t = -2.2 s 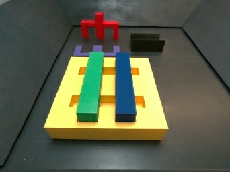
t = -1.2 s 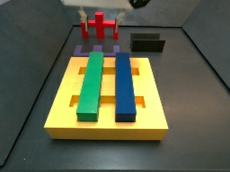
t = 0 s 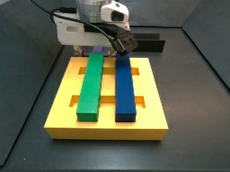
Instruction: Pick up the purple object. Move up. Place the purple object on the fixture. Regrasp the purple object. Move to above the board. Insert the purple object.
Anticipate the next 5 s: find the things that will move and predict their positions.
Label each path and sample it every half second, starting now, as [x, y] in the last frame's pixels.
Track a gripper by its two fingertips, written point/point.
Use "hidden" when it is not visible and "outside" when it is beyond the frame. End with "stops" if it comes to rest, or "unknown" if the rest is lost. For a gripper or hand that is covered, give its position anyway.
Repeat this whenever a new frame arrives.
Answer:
purple three-legged block: [96, 54] [96, 54] [95, 54] [94, 54] [94, 55] [96, 50] [99, 41] [103, 33] [112, 29] [124, 30] [134, 30]
robot gripper: [81, 60]/[109, 61] [80, 62]/[108, 62] [89, 60]/[102, 61] [89, 61]/[101, 62] [88, 61]/[100, 62] [90, 56]/[102, 57] [93, 48]/[106, 49] [97, 40]/[109, 40] [105, 34]/[118, 35] [117, 33]/[129, 34] [127, 33]/[140, 33]

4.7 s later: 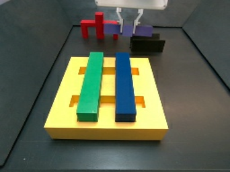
purple three-legged block: [128, 30] [137, 31] [143, 33] [149, 35] stops
robot gripper: [121, 33]/[134, 34] [131, 33]/[143, 34] [138, 35]/[149, 35] [144, 35]/[156, 35] [144, 36]/[155, 36] [139, 36]/[159, 36] [139, 34]/[164, 34] [142, 30]/[168, 31] [146, 27]/[172, 28] [147, 25]/[173, 26] [147, 23]/[173, 22]

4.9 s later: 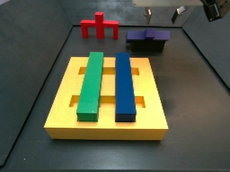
robot gripper: [148, 24]/[173, 24] [146, 20]/[172, 17] [146, 21]/[171, 18] [145, 24]/[170, 22] [142, 29]/[167, 28] [139, 34]/[164, 33] [139, 37]/[163, 35] [141, 36]/[162, 35] [146, 35]/[157, 35] stops

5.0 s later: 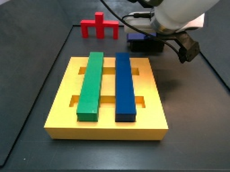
purple three-legged block: [149, 36] [153, 19] hidden hidden hidden [118, 0] [117, 0] [114, 9] [111, 43] [108, 56] [108, 65]
robot gripper: [146, 35]/[156, 35] [149, 17]/[160, 17] outside outside outside outside outside outside [98, 31]/[125, 32] [96, 48]/[121, 48] [95, 60]/[121, 59]

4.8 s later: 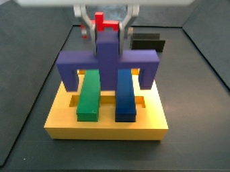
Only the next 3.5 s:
purple three-legged block: [108, 61] [108, 71] [109, 70] [109, 71] [107, 73] [107, 78] [106, 82] [106, 84]
robot gripper: [95, 55]/[121, 55] [96, 66]/[121, 66] [97, 66]/[121, 65] [97, 66]/[121, 65] [95, 69]/[119, 68] [95, 73]/[118, 72] [94, 77]/[118, 76] [94, 79]/[117, 79]

